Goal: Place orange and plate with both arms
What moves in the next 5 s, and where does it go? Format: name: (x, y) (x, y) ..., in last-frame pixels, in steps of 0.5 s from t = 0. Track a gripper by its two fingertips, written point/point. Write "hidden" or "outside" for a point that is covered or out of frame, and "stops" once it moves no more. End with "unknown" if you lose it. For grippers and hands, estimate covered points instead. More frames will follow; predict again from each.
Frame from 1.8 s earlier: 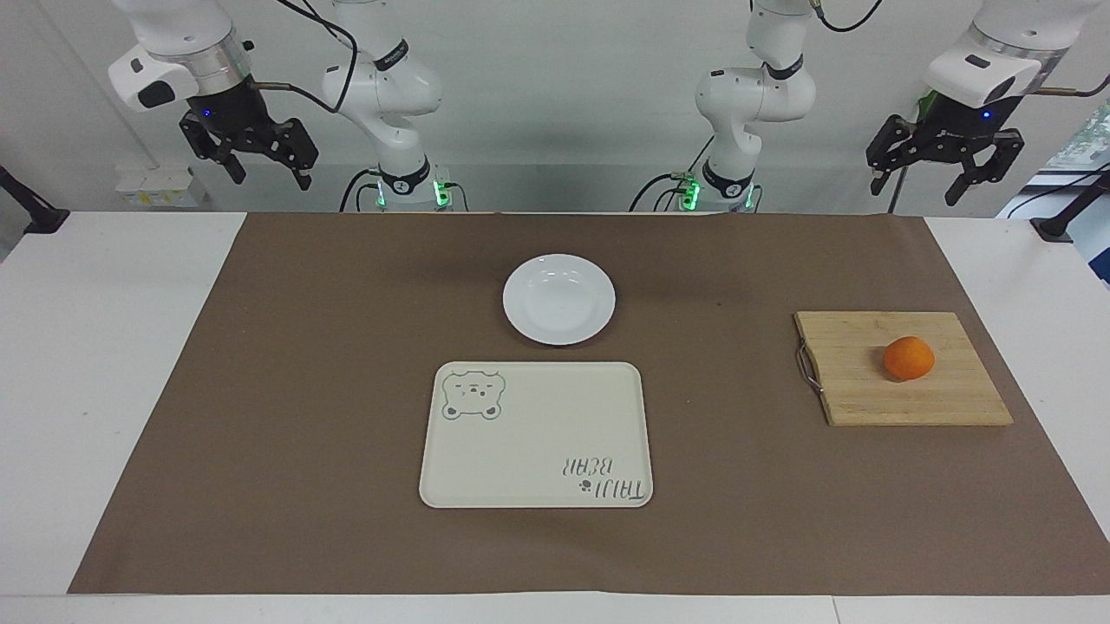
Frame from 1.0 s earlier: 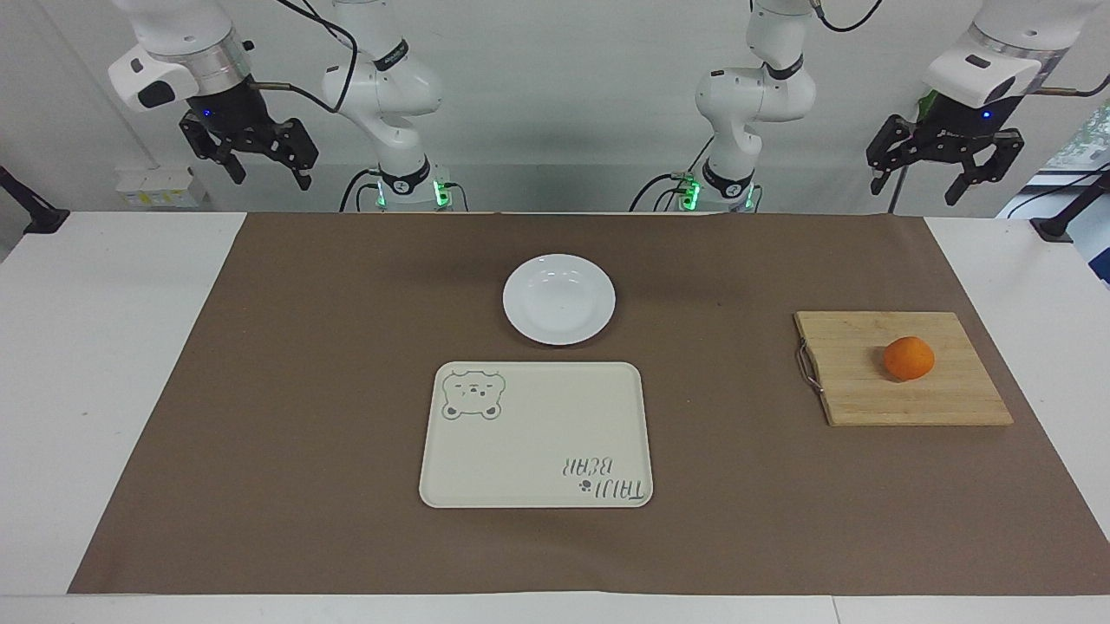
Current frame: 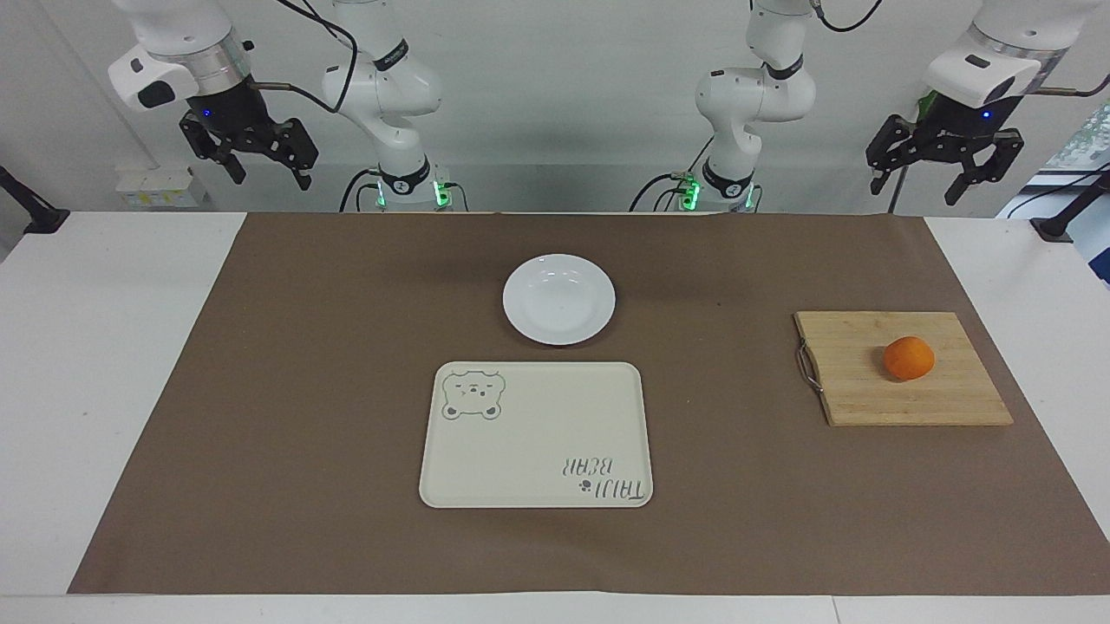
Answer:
robot's left gripper: (880, 190)/(949, 199) (880, 190)/(950, 199) (884, 190)/(953, 198) (886, 190)/(955, 198) (895, 190)/(964, 198) (912, 209)/(976, 219) (912, 262)/(971, 270) (911, 319)/(964, 326) (899, 350)/(948, 355) (880, 360)/(925, 364) (880, 365)/(919, 368)

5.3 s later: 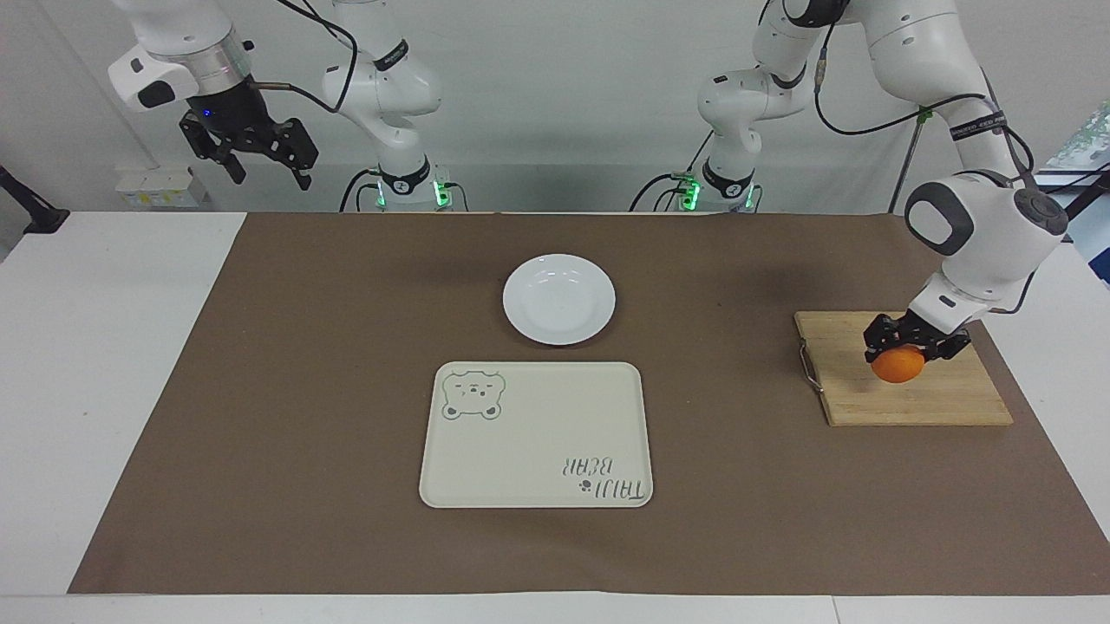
orange: (898, 361) (809, 339) (696, 312) (618, 297) (563, 292) stops
robot's left gripper: (873, 361)/(914, 367) (802, 331)/(843, 342) (671, 309)/(712, 318) (565, 285)/(602, 297) (538, 288)/(572, 300) (535, 286)/(576, 300) (554, 298)/(600, 312) (682, 296)/(736, 311) (787, 254)/(850, 264) (851, 211)/(913, 224) (853, 211)/(916, 224)

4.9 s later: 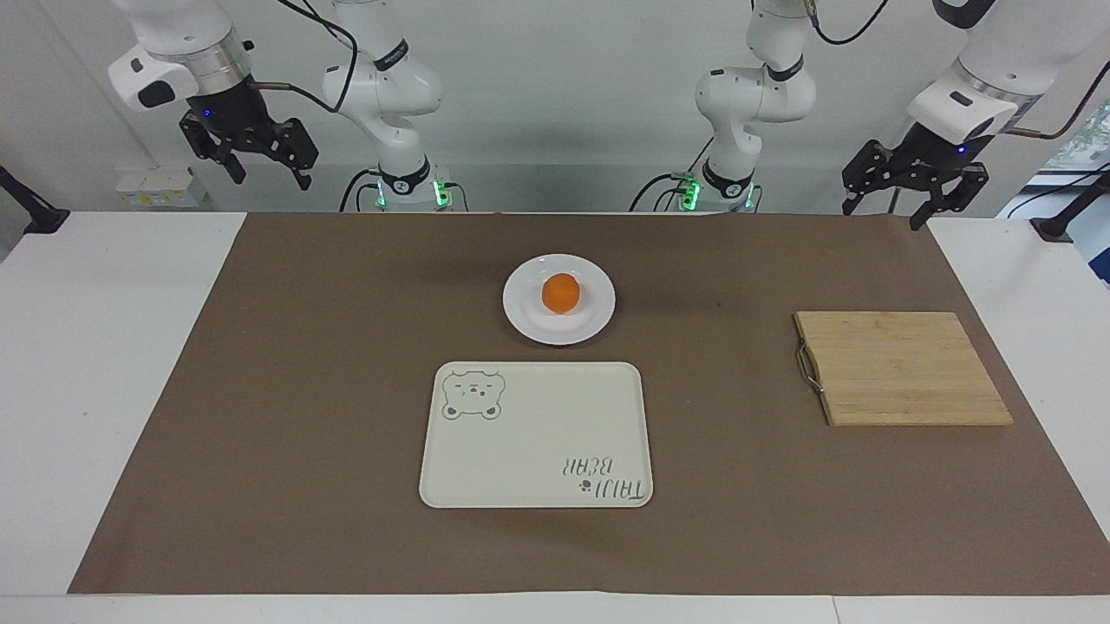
robot's right gripper: (243, 178)/(304, 185) (243, 178)/(304, 185) (243, 178)/(304, 185) (243, 178)/(304, 185) (257, 192)/(318, 194) (338, 239)/(387, 232) (411, 275)/(449, 260) (450, 289)/(478, 268) (476, 308)/(496, 285) (501, 312)/(522, 290) (504, 310)/(522, 292)

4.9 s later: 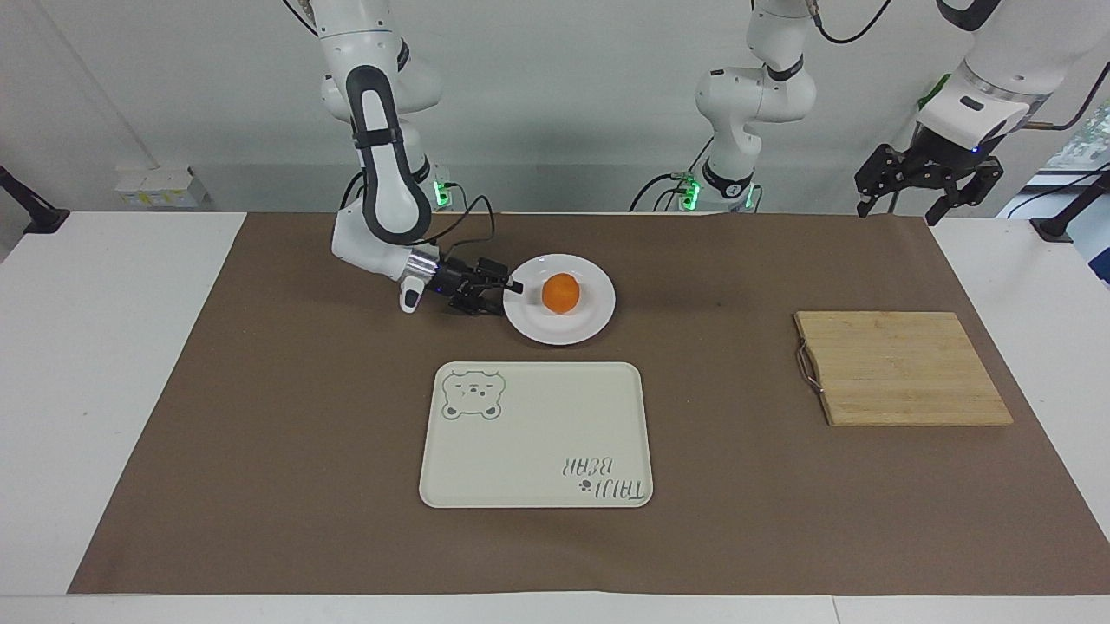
orange: (560, 293) (564, 293) (572, 308) (577, 296) (514, 304) (496, 378) (527, 432) (547, 448) (561, 445) stops
white plate: (558, 298) (562, 298) (564, 296) (552, 300) (533, 320) (518, 366) (518, 418) (531, 429) (545, 425) stops
robot's right gripper: (501, 310)/(521, 290) (514, 304)/(522, 296) (518, 301)/(518, 300) (506, 305)/(507, 304) (483, 324)/(484, 323) (466, 361)/(466, 360) (464, 406)/(465, 406) (478, 418)/(478, 417) (494, 413)/(495, 413) (496, 413)/(497, 413) (485, 415)/(502, 410)

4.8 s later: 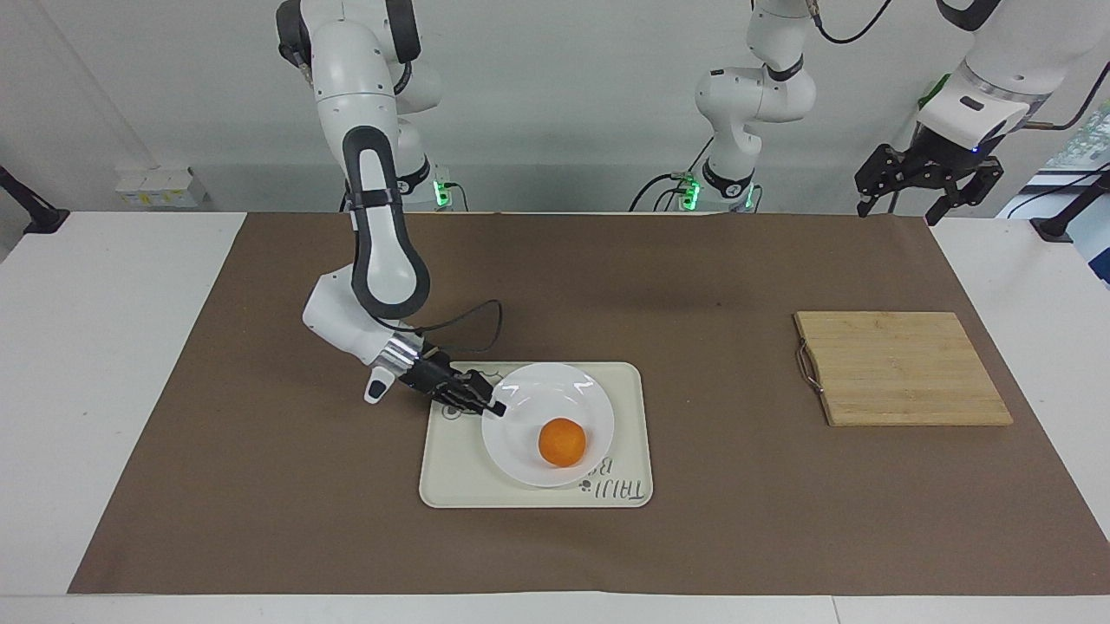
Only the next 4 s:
robot's right gripper: (493, 415)/(502, 412) (456, 418)/(488, 406) (409, 409)/(453, 400) (364, 344)/(417, 340) (317, 261)/(373, 260) (281, 209)/(341, 210) (263, 198)/(323, 200) (246, 172)/(308, 175) (240, 173)/(304, 177)

